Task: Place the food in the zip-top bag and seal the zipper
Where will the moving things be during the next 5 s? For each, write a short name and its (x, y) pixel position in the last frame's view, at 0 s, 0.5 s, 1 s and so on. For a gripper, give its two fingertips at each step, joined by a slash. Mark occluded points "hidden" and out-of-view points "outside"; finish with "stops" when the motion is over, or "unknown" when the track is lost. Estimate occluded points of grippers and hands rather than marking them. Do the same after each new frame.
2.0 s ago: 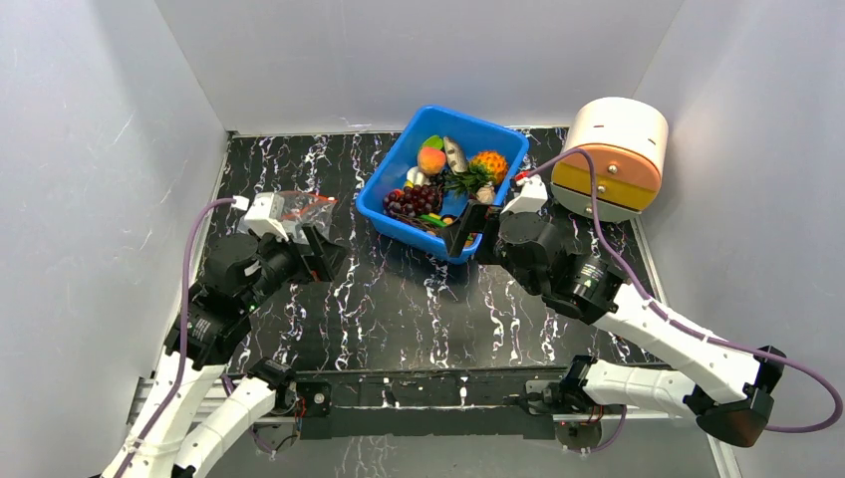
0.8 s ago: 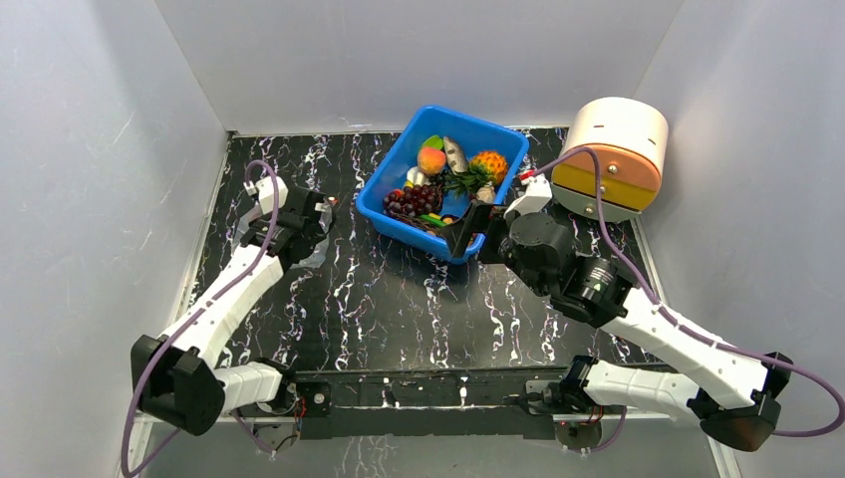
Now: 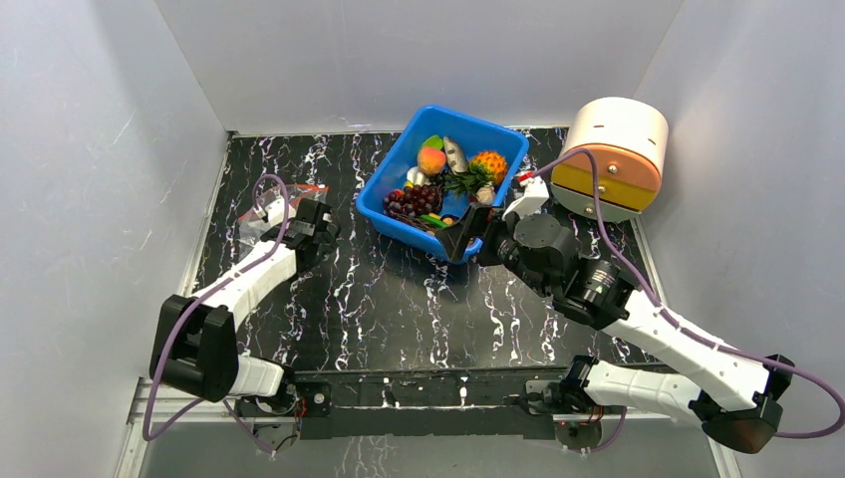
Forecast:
clear zip-top bag with orange zipper: (281, 224) (281, 224) (281, 224) (277, 212) (272, 200) (285, 192) (313, 211) (330, 247) (346, 253) (369, 253) (388, 239)
robot's left gripper: (296, 269)/(321, 250) (299, 281)/(323, 263) (294, 254)/(320, 242) (292, 244)/(321, 247) (295, 240)/(309, 243) (296, 232)/(296, 232) (303, 237)/(303, 237) (327, 254)/(327, 254) (342, 233)/(342, 233) (342, 230)/(346, 229) (314, 236)/(342, 234)
robot's right gripper: (437, 235)/(473, 232) (433, 239)/(469, 236) (429, 241)/(464, 235) (425, 241)/(459, 232) (428, 239)/(462, 230) (429, 238)/(462, 229) (414, 240)/(446, 230) (381, 232)/(400, 222) (356, 263)/(381, 247) (358, 258)/(363, 255) (414, 226)/(414, 226)

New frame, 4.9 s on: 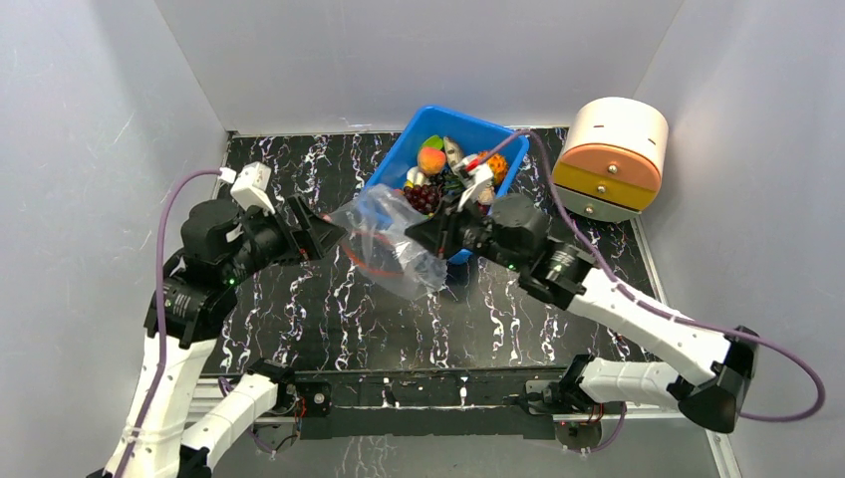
clear zip-top bag with orange zipper: (387, 242) (392, 231) (393, 224) (381, 228) (370, 232) (355, 245) (336, 261) (336, 269) (341, 273) (340, 267) (340, 251)
robot's left gripper: (314, 233)/(343, 230) (330, 245)/(352, 243) (336, 238)/(355, 239) (342, 237)/(342, 237) (334, 232)/(334, 232) (324, 236)/(324, 236) (312, 249)/(312, 249) (313, 254)/(313, 254) (314, 255)/(314, 254) (302, 271)/(319, 246) (302, 263)/(323, 250)
robot's right gripper: (405, 232)/(406, 232) (428, 217)/(429, 217) (429, 219)/(429, 219) (423, 218)/(424, 218) (437, 216)/(459, 219) (424, 223)/(448, 222) (352, 277)/(372, 264) (323, 303)/(350, 280) (338, 273)/(340, 272) (348, 255)/(348, 255) (360, 248)/(360, 248)

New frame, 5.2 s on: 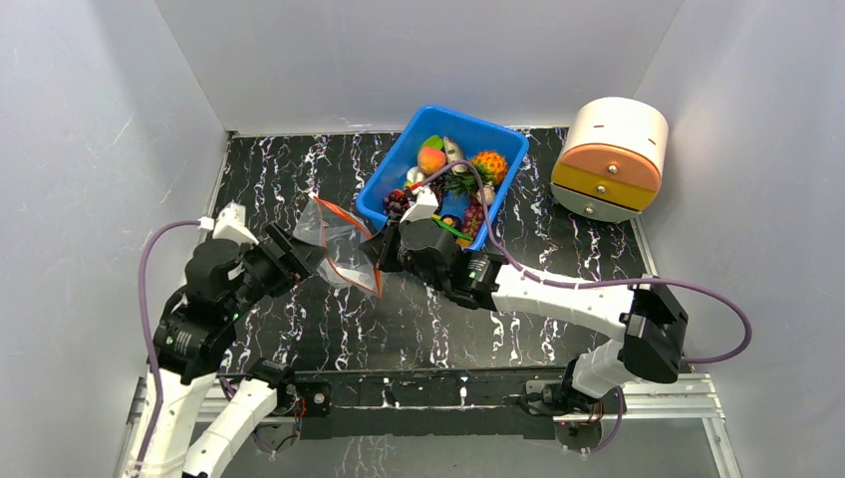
clear zip-top bag with orange zipper: (341, 246) (343, 244) (349, 252) (348, 264) (346, 269) (331, 253) (328, 264) (331, 268) (335, 269) stops
robot's left gripper: (304, 263)/(325, 250) (326, 256)/(336, 251) (322, 257)/(322, 257) (324, 259)/(324, 259) (323, 252)/(323, 252) (305, 245)/(305, 245) (305, 256)/(305, 256) (310, 254)/(310, 254) (315, 257)/(315, 257) (315, 254)/(315, 254) (316, 250)/(316, 250)
robot's right gripper: (360, 248)/(360, 248) (360, 245)/(360, 245) (377, 254)/(377, 254) (366, 256)/(385, 252) (385, 202)/(416, 189) (430, 196)/(459, 172) (457, 196)/(478, 168) (462, 189)/(477, 162) (463, 187)/(472, 157) (467, 170)/(470, 158) (465, 159)/(467, 155)

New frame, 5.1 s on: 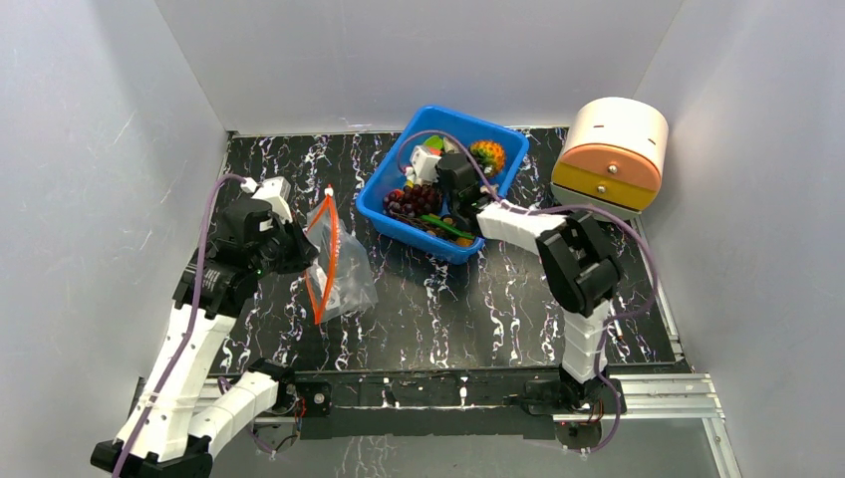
clear zip-top bag with orange zipper: (338, 263) (344, 256) (353, 259) (357, 259) (349, 256) (341, 255) (342, 255) (339, 258) (335, 253) (335, 242) (344, 245)
toy pineapple: (483, 161) (415, 171) (377, 183) (365, 208) (375, 223) (378, 234) (369, 241) (375, 247) (378, 256) (372, 244) (376, 236)
robot's left gripper: (316, 251)/(316, 251) (318, 245)/(318, 245) (328, 243)/(328, 243) (334, 245)/(334, 245) (337, 244)/(337, 244) (338, 243)/(338, 243) (340, 242)/(340, 242) (337, 246)/(337, 246) (342, 244)/(342, 244) (355, 239)/(355, 239) (353, 242)/(353, 242)
robot's right gripper: (465, 164)/(467, 159) (451, 153)/(455, 150) (424, 163)/(429, 160) (396, 188)/(398, 186) (392, 203)/(395, 202) (404, 215)/(407, 214) (389, 231)/(392, 228) (386, 234)/(389, 231) (399, 256)/(401, 251) (384, 259)/(386, 255) (402, 235)/(406, 232)

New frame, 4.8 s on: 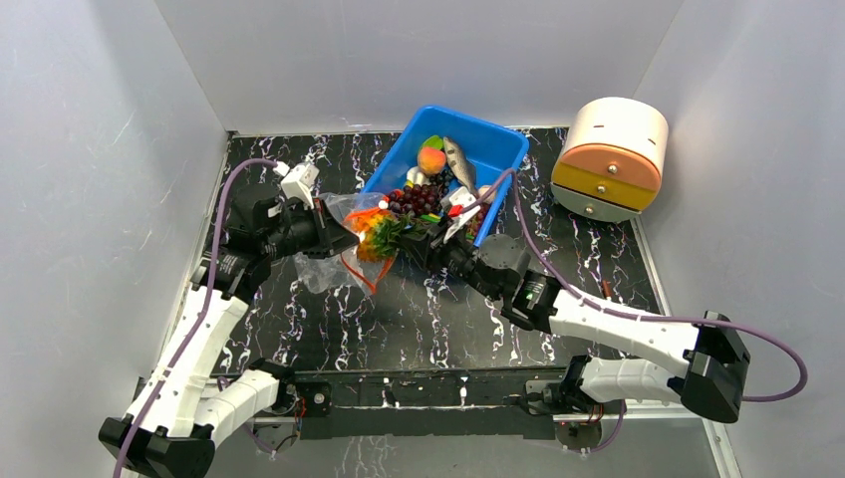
clear zip-top bag with orange zipper: (343, 244) (345, 246) (345, 256) (344, 268) (341, 269) (344, 267) (346, 265) (346, 265) (346, 266) (353, 264) (371, 252)
toy pineapple: (376, 235) (375, 239) (368, 251) (361, 261) (359, 259) (360, 257) (360, 256) (360, 256) (362, 256) (367, 253) (370, 254)
robot's left gripper: (358, 239)/(358, 239) (364, 234)/(364, 234) (369, 238)/(369, 238) (372, 238)/(372, 238) (368, 235)/(368, 235) (362, 233)/(362, 233) (362, 230)/(362, 230) (362, 233)/(362, 233) (363, 234)/(363, 234) (352, 231)/(352, 231) (336, 241)/(336, 241)
robot's right gripper: (400, 236)/(403, 234) (392, 240)/(395, 238) (390, 232)/(393, 231) (381, 247)/(386, 246) (374, 250)/(398, 235) (418, 230)/(431, 225) (412, 252)/(421, 251) (396, 251)/(403, 251) (394, 255)/(398, 255) (401, 254)/(401, 254) (398, 232)/(398, 232)

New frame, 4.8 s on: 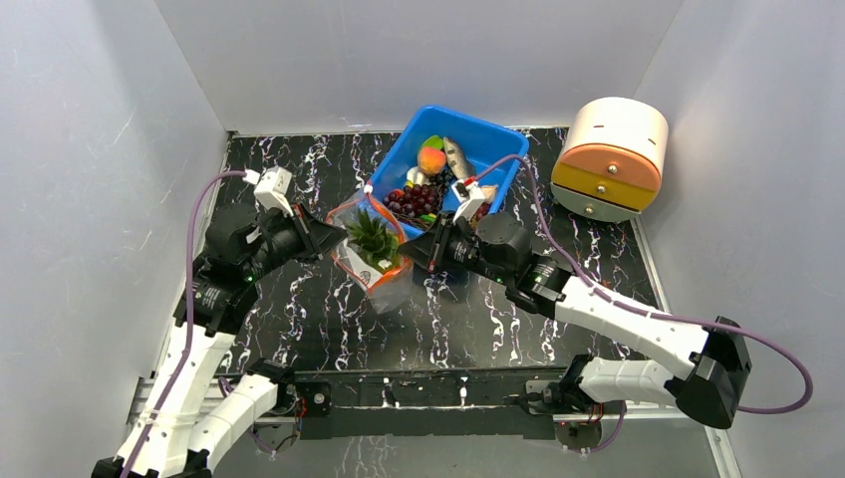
clear zip-top bag with orange zipper: (374, 251) (368, 254) (362, 257) (360, 262) (358, 266) stops
toy pineapple: (374, 250) (365, 259) (356, 269) (357, 270) stops
robot's left gripper: (345, 231)/(345, 231) (339, 241)/(339, 241) (342, 236)/(342, 236) (340, 242)/(340, 242) (342, 242)/(342, 242) (345, 250)/(345, 250) stops
robot's right gripper: (397, 250)/(397, 250) (399, 226)/(399, 226) (393, 258)/(393, 258) (392, 262)/(403, 257) (395, 205)/(425, 192) (421, 175)/(449, 168) (416, 161)/(445, 154) (418, 163)/(445, 156) (424, 158)/(439, 153) (425, 148)/(445, 143) (416, 159)/(445, 153)

